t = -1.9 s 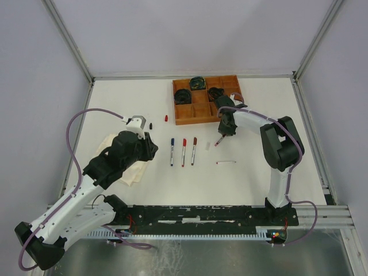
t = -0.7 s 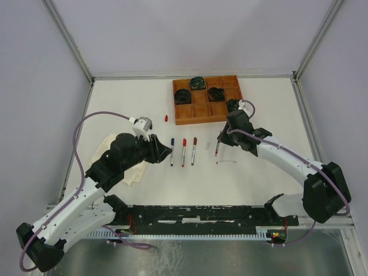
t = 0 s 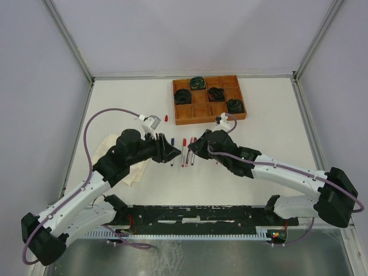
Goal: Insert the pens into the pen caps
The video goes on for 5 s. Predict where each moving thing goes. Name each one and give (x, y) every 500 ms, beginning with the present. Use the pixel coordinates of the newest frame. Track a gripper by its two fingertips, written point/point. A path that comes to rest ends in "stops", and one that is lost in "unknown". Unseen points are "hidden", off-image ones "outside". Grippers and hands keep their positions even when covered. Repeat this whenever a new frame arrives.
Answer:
thin red pen: (189, 152) (179, 147) (176, 147) (171, 146) (166, 146) (162, 148) (159, 149) (157, 149) (156, 148) stops
robot's left gripper: (175, 150)/(180, 152) (175, 150)/(181, 152) (177, 151)/(178, 151) (175, 150)/(176, 150) (167, 149)/(168, 149) (163, 151)/(164, 152) (158, 152)/(160, 153) (158, 152)/(159, 152) (157, 151)/(158, 151) stops
robot's right gripper: (191, 145)/(191, 146) (180, 140)/(181, 140) (176, 141)/(177, 141) (181, 143)/(187, 144) (205, 144)/(215, 146) (213, 148)/(222, 150) (205, 144)/(212, 145) (205, 144)/(210, 144) (206, 145)/(209, 145) (209, 149)/(210, 149) (199, 162)/(200, 162)

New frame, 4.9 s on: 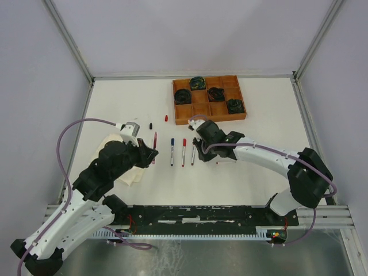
thin red pen: (155, 148) (145, 145) (139, 144) (140, 144) (140, 144) (141, 144) stops
robot's left gripper: (156, 151)/(157, 151) (145, 147)/(147, 147) stops
robot's right gripper: (201, 157)/(202, 156) (198, 173)/(198, 172) (195, 182)/(197, 177) (188, 178)/(194, 172) (184, 186)/(194, 184) (188, 185)/(200, 185) (187, 181)/(200, 181) (189, 176)/(199, 175) (194, 175)/(197, 174) stops

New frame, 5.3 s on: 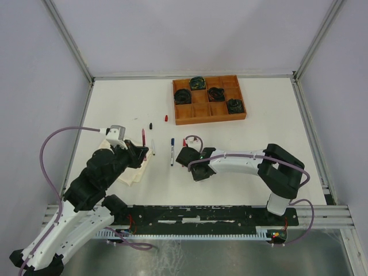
thin red pen: (144, 145) (164, 156) (185, 169) (193, 174) (193, 171) (182, 164) (172, 160) (167, 160) stops
robot's left gripper: (146, 147)/(147, 147) (164, 154)/(166, 154) (185, 169)/(186, 170) (194, 177)/(195, 177) (194, 174)/(195, 175) (181, 165)/(182, 165) (171, 163)/(172, 163) (168, 163)/(169, 164) stops
robot's right gripper: (201, 176)/(202, 176) (210, 173)/(211, 173) (209, 158)/(209, 158) (213, 149)/(213, 149) (210, 149)/(211, 149) (209, 156)/(214, 157) (197, 163)/(205, 162) (195, 167)/(202, 166) (197, 169)/(200, 168) (203, 172)/(204, 172) (195, 160)/(196, 159)

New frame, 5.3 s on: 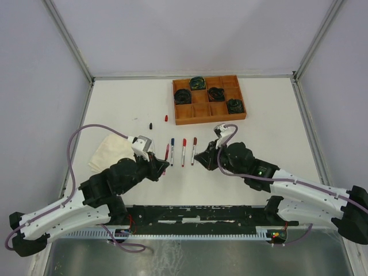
thin red pen: (166, 159) (170, 159) (175, 164) (181, 168) (189, 172) (193, 173) (197, 168) stops
clear pen cap: hidden (197, 152) (198, 156) (203, 155) (207, 152) (210, 148) (210, 147) (211, 145) stops
robot's left gripper: (167, 162)/(168, 162) (171, 162)/(172, 163) (176, 166)/(177, 167) (181, 171)/(182, 172) (189, 176)/(189, 177) (193, 176)/(193, 177) (197, 172)/(198, 173) (198, 172)/(199, 173) stops
robot's right gripper: (196, 156)/(196, 156) (196, 154)/(197, 153) (198, 158)/(198, 157) (203, 156)/(203, 155) (206, 152)/(206, 151) (209, 149)/(209, 149) (208, 150)/(207, 150) (208, 148)/(208, 148) (208, 150)/(207, 149) (209, 151)/(209, 150) (210, 147)/(210, 147)

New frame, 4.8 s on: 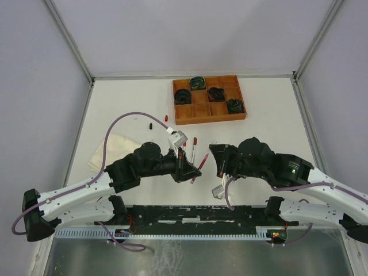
thin red pen: (200, 168) (200, 168) (200, 168) (201, 168) (202, 168) (203, 168) (201, 168) (200, 155) (194, 150) (192, 151) (190, 151)
clear pen cap: (213, 145) (213, 146) (212, 148) (211, 150) (211, 150) (212, 150) (209, 151) (204, 138) (197, 133) (194, 133) (193, 134)
robot's left gripper: (200, 172)/(201, 173) (200, 172)/(201, 173) (200, 172)/(201, 173) (201, 172)/(201, 173) (203, 170)/(204, 171) (204, 170)/(204, 171) (202, 170)/(203, 171) (201, 157)/(202, 157) (196, 154)/(197, 154) (193, 154)/(194, 154) (192, 154)/(192, 155)
robot's right gripper: (210, 148)/(209, 148) (210, 148)/(209, 147) (209, 152)/(209, 152) (208, 154)/(207, 153) (209, 153)/(208, 153) (209, 154)/(208, 154) (207, 155)/(206, 155) (203, 167)/(199, 165) (207, 158)/(209, 153) (195, 142)/(203, 139) (197, 129)/(205, 130)

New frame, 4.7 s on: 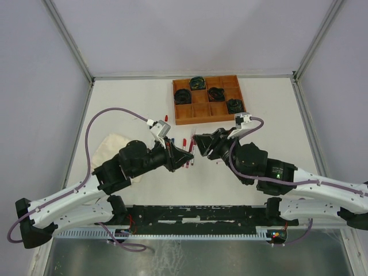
thin red pen: (190, 151) (191, 153) (192, 154) (195, 153) (199, 155) (197, 165) (198, 159) (197, 150) (193, 152) (198, 158) (203, 158)
clear pen cap: (193, 133) (194, 136) (196, 139) (201, 138) (206, 140) (205, 150) (205, 145) (201, 134) (198, 136) (199, 142) hidden
robot's left gripper: (192, 154)/(193, 155) (193, 156)/(193, 156) (194, 157)/(195, 158) (198, 153)/(199, 154) (203, 152)/(204, 153) (200, 160)/(201, 161) (206, 150)/(206, 151) (200, 144)/(201, 145) (195, 148)/(196, 148) (197, 156)/(199, 156) (207, 153)/(208, 153)
robot's right gripper: (194, 135)/(202, 134) (196, 126)/(205, 127) (193, 129)/(197, 130) (201, 129)/(202, 129) (206, 131)/(206, 131) (202, 145)/(203, 145) (205, 141)/(209, 141) (225, 137)/(233, 136) (237, 144)/(247, 143) (234, 159)/(245, 160) (232, 164)/(244, 165)

